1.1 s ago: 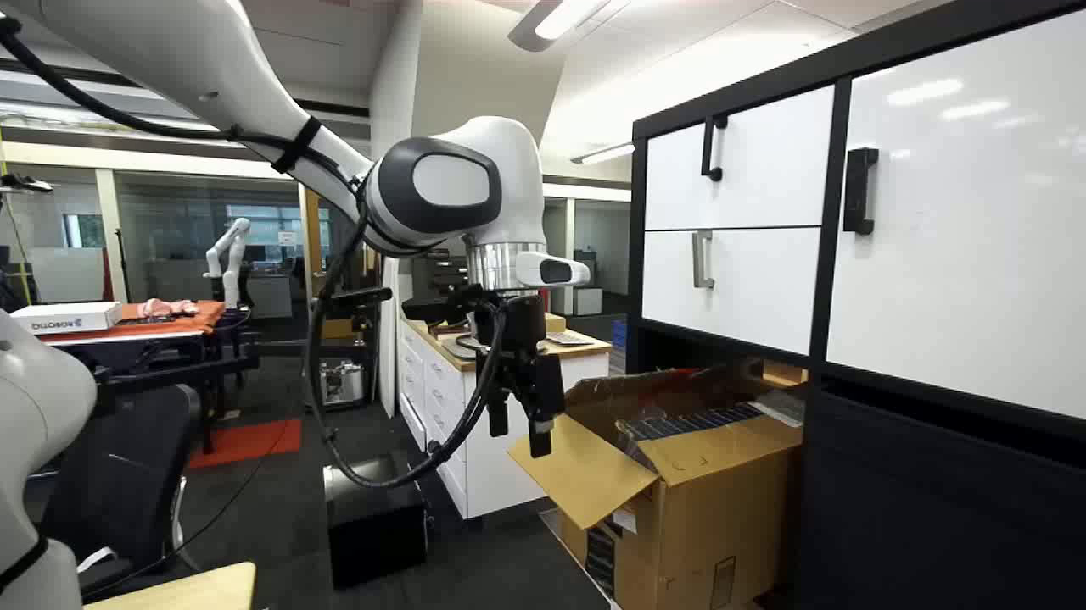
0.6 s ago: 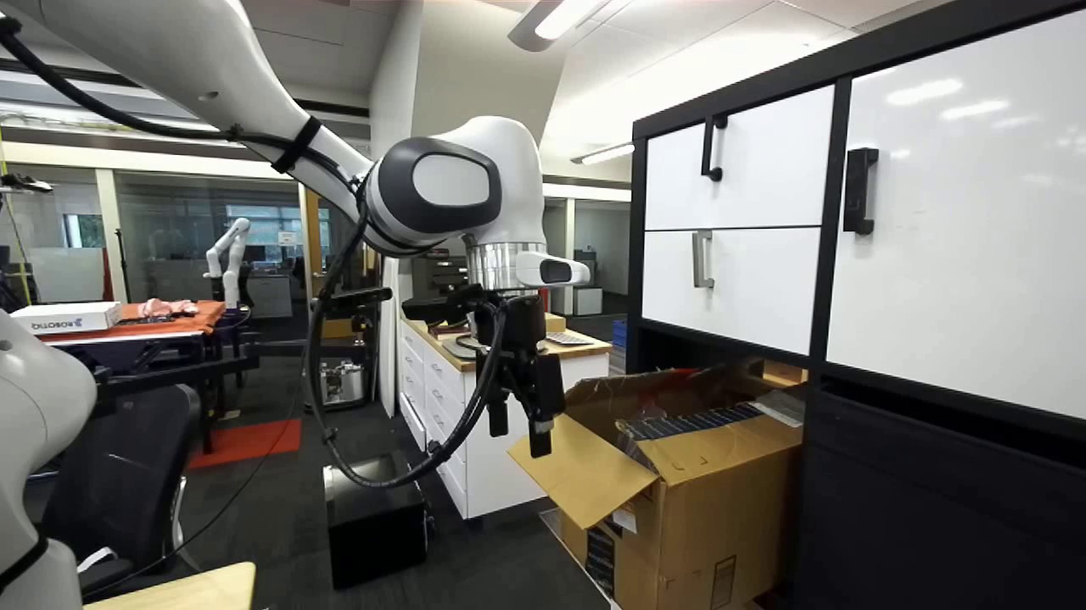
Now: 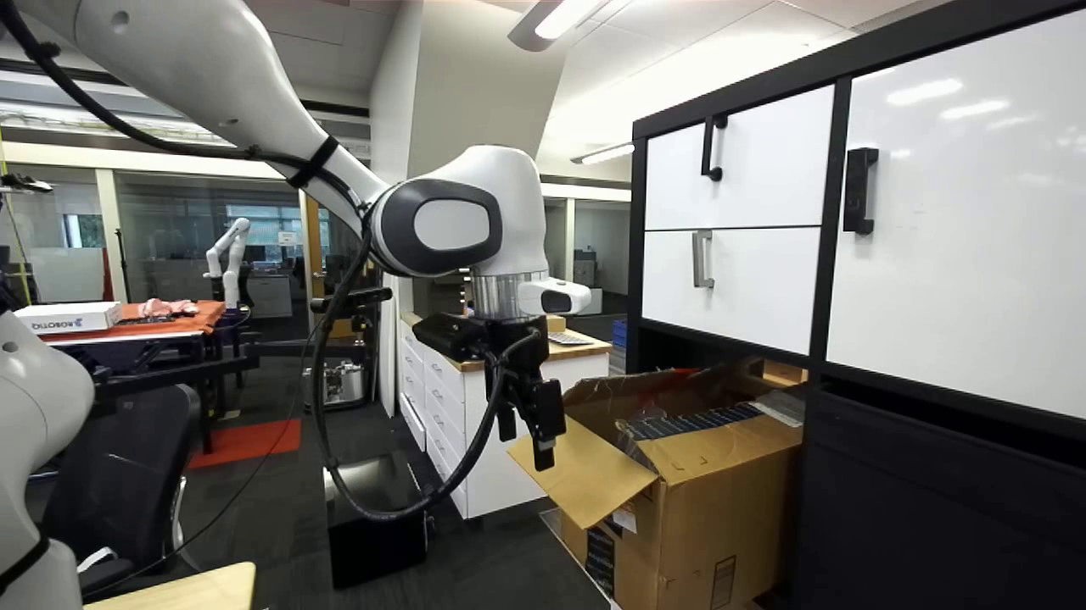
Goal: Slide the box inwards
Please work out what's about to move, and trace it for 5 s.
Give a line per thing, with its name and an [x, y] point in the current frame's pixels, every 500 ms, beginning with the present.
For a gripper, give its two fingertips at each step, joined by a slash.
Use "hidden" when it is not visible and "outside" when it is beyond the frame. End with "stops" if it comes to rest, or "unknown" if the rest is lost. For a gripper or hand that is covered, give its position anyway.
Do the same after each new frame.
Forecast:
open brown cardboard box: [675, 488] [675, 488] [675, 488] [676, 488] [680, 487] [698, 484] [726, 480] [747, 477] stops
black two-finger gripper: [507, 441]/[545, 469] [516, 458]/[552, 491] [524, 471]/[555, 507] [546, 449]/[574, 479] [566, 435]/[593, 460] [593, 433]/[622, 455] [629, 431]/[661, 448] [652, 426]/[684, 441] [653, 430]/[685, 447] [625, 454]/[657, 479] [604, 471]/[636, 502]

